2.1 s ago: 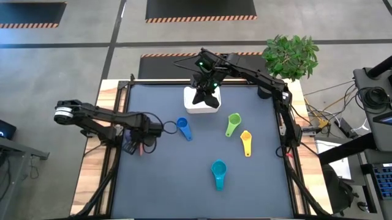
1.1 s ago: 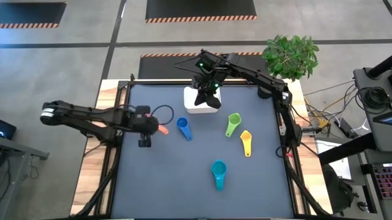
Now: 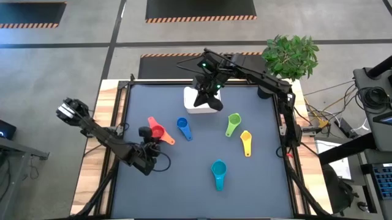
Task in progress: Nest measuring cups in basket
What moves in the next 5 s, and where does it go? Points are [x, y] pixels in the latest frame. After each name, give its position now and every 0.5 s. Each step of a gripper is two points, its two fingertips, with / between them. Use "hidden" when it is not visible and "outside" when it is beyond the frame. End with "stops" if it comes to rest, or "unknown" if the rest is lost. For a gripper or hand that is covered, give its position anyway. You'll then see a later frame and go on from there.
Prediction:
robot's left gripper: [161, 138]/[161, 140] [160, 138]/[160, 142] [150, 129]/[151, 134] [141, 124]/[141, 124] [142, 124]/[142, 124] [146, 124]/[146, 124] [154, 122]/[154, 122] [153, 116]/[153, 116] [152, 119]/[152, 119] stops
robot's right gripper: [195, 107]/[195, 107] [194, 107]/[194, 107] [185, 111]/[185, 111] [191, 116]/[191, 116] [197, 117]/[197, 117] [199, 117]/[199, 117] [199, 117]/[199, 117] [191, 112]/[191, 112] [175, 109]/[175, 109] [166, 112]/[166, 112] [164, 120]/[161, 114]

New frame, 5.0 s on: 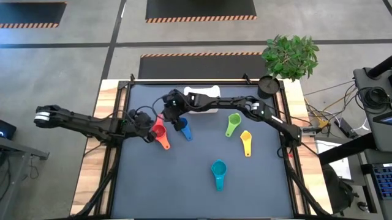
robot's left gripper: [154, 121]/[154, 121] [154, 122]/[154, 122] [156, 122]/[156, 122] [156, 122]/[156, 122] [156, 122]/[156, 122] [157, 120]/[157, 120] [158, 129]/[158, 129] [150, 150]/[150, 150] [152, 151]/[152, 151] [158, 147]/[158, 147] [158, 146]/[158, 146]
robot's right gripper: [164, 120]/[161, 114] [164, 121]/[160, 114] [163, 123]/[160, 116] [161, 123]/[159, 119] [161, 121]/[161, 120] [161, 121]/[161, 120] [162, 122]/[161, 121] stops

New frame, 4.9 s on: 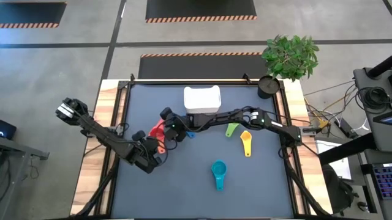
robot's left gripper: [158, 146]/[158, 146] [155, 146]/[155, 146] [155, 139]/[155, 139] [152, 121]/[152, 121] [154, 116]/[154, 116] [157, 122]/[157, 122] [157, 124]/[157, 124] [156, 121]/[156, 121] [155, 121]/[155, 121] [158, 123]/[158, 123] [158, 121]/[158, 121]
robot's right gripper: [164, 126]/[163, 123] [167, 124]/[165, 120] [163, 108]/[162, 108] [172, 109]/[172, 109] [173, 136]/[173, 136] [170, 143]/[170, 143] [168, 147]/[168, 147] stops

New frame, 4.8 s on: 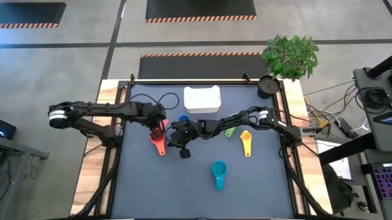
red measuring cup: [159, 131] [159, 131] [159, 131] [159, 131] [159, 131] [159, 132] [161, 134] [162, 136] [164, 139] stops
robot's left gripper: [159, 124]/[159, 124] [159, 121]/[159, 121] [158, 121]/[158, 121] [154, 143]/[154, 143] [156, 152]/[156, 152] [157, 153]/[157, 153] [160, 151]/[160, 151] [160, 151]/[160, 151] [157, 156]/[157, 156] [157, 158]/[157, 158] [150, 156]/[150, 156]
robot's right gripper: [167, 146]/[167, 146] [168, 150]/[168, 150] [168, 149]/[168, 149] [172, 139]/[172, 139] [166, 120]/[166, 120] [159, 117]/[159, 117] [163, 122]/[163, 122] [168, 127]/[168, 127] [173, 132]/[173, 132] [174, 135]/[174, 135] [174, 136]/[174, 136]

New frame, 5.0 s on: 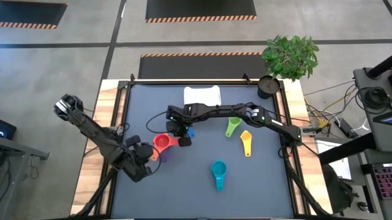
robot's left gripper: [150, 156]/[150, 156] [154, 157]/[154, 157] [159, 158]/[159, 158] [162, 157]/[162, 157] [164, 159]/[164, 159] [168, 157]/[168, 157] [163, 154]/[163, 154] [161, 138]/[161, 138] [153, 124]/[153, 124] [151, 122]/[151, 122] [149, 121]/[149, 121]
robot's right gripper: [174, 136]/[174, 136] [175, 137]/[175, 137] [176, 146]/[176, 146] [175, 151]/[175, 151] [175, 148]/[175, 148] [174, 152]/[173, 152] [181, 143]/[181, 143] [195, 138]/[195, 138] [209, 141]/[209, 141] [219, 160]/[221, 159] [225, 168]/[234, 166]

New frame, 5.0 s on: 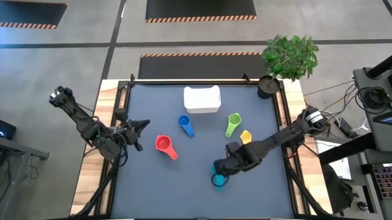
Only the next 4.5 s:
teal measuring cup: [219, 173] [219, 173] [219, 173] [210, 168] [201, 160] [185, 144] [176, 141] [168, 141] [168, 143] [167, 144]
robot's right gripper: [225, 168]/[234, 166] [223, 168]/[231, 166] [221, 167]/[225, 166] [223, 167]/[223, 167] [206, 152]/[206, 152] [189, 134]/[189, 134] [174, 131]/[174, 131] [167, 132]/[167, 132] [164, 134]/[164, 134] [163, 136]/[164, 134]

